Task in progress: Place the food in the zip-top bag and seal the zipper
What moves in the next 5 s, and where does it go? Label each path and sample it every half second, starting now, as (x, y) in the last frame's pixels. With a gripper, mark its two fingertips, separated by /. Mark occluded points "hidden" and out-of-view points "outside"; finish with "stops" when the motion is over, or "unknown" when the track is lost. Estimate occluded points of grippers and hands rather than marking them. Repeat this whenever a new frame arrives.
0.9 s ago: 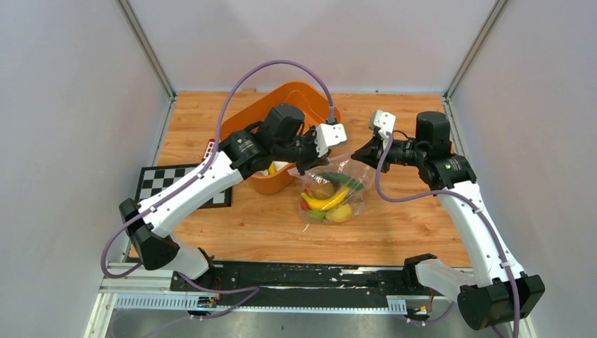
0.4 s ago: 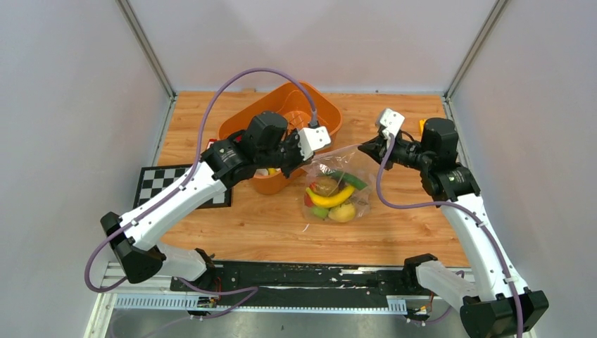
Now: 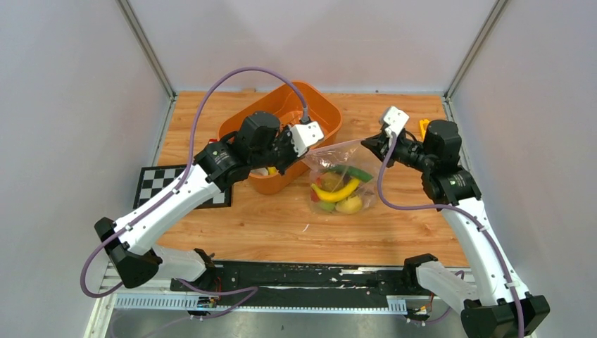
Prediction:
clear zip-top bag with toy food: (340, 178) (372, 143) (352, 162) (341, 175) (335, 208) (330, 227) (330, 227) (331, 225) (337, 218) (342, 210) (342, 210)
robot's left gripper: (302, 153)/(303, 155) (282, 131)/(303, 154) (273, 124)/(298, 142) (271, 123)/(297, 140) (281, 130)/(305, 148) (301, 169)/(318, 187) (302, 197)/(317, 217) (300, 205)/(316, 223) (322, 194)/(338, 209) (315, 169)/(335, 185) (295, 142)/(318, 159)
robot's right gripper: (363, 140)/(364, 140) (388, 112)/(389, 111) (362, 148)/(362, 147) (353, 169)/(354, 168) (353, 180)/(354, 167) (354, 160)/(365, 142) (360, 182)/(380, 183) (357, 198)/(375, 206) (348, 180)/(365, 190) (382, 153)/(407, 165) (386, 140)/(413, 145)

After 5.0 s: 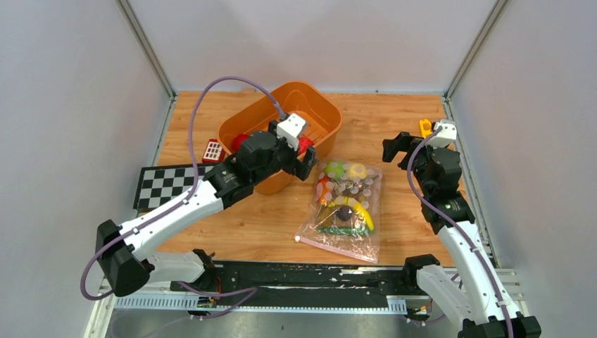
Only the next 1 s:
robot's left gripper: (293, 141)/(316, 157) (216, 120)/(243, 120) (193, 140)/(220, 131)

